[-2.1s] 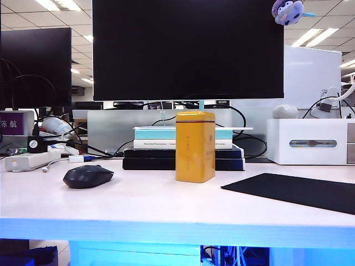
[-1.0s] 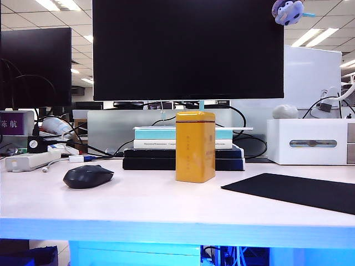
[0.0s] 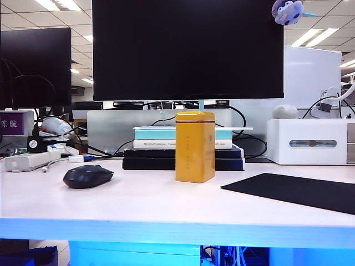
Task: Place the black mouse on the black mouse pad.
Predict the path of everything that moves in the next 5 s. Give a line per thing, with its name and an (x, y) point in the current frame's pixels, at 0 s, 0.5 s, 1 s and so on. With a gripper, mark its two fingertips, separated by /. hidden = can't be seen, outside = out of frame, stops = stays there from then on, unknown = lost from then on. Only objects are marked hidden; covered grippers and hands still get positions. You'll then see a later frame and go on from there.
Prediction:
robot's left gripper: outside outside outside outside outside (2, 111)/(3, 111) (54, 94)/(55, 93) (58, 112)/(59, 111) (56, 130)/(86, 108) (75, 146)/(108, 127) (67, 142)/(101, 136)
robot's right gripper: outside outside outside outside (350, 52)/(350, 52) (322, 78)/(322, 78) (271, 42)/(271, 42) (265, 34)/(265, 34) (268, 43)/(268, 43) stops

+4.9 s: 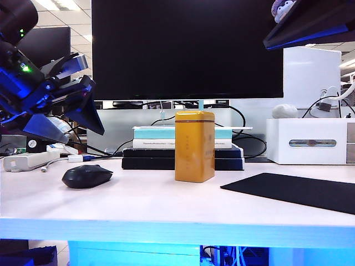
robot's left gripper: (67, 143)/(102, 136) (75, 136)/(108, 128) (75, 161)/(109, 154) (78, 161)/(111, 158) (71, 176)/(105, 175) (75, 175)/(109, 173) (73, 178)/(108, 176) (73, 178)/(107, 176) (77, 179)/(102, 177) (79, 178)/(101, 177) (79, 178)/(101, 176)

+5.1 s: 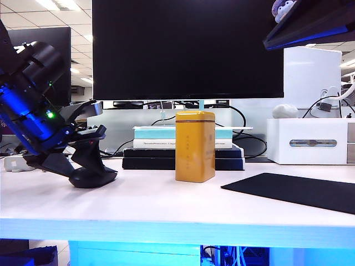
black computer mouse: (93, 177) (99, 141) (107, 112) (174, 99) (212, 106) (245, 106) (267, 117) (280, 143) (287, 173) (293, 177) (295, 183)
robot's left gripper: (79, 177)/(101, 176) (87, 153)/(109, 150) (90, 118)/(112, 110) (158, 107)/(184, 93) (199, 114)/(228, 97) (228, 116)/(257, 99) (246, 141)/(275, 129) (266, 143)/(295, 132) (271, 176)/(300, 169) (275, 184)/(304, 178) (272, 189)/(319, 179)
robot's right gripper: (266, 44)/(266, 44) (266, 44)/(266, 44) (268, 46)/(268, 46) (287, 39)/(287, 39) (327, 11)/(327, 11) outside outside outside outside outside outside

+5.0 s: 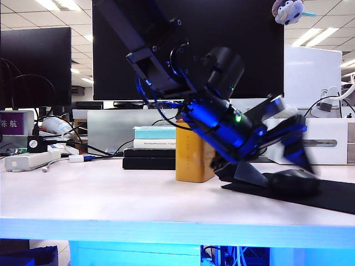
robot's left gripper: (272, 189)/(316, 179) (269, 162)/(314, 149) (201, 35)/(241, 23) outside outside (34, 38)/(35, 37) (6, 63)/(7, 63) outside outside outside outside
robot's right gripper: outside outside (354, 2)/(354, 2) outside outside (336, 6)/(336, 6) (336, 45)/(336, 45) outside outside outside outside

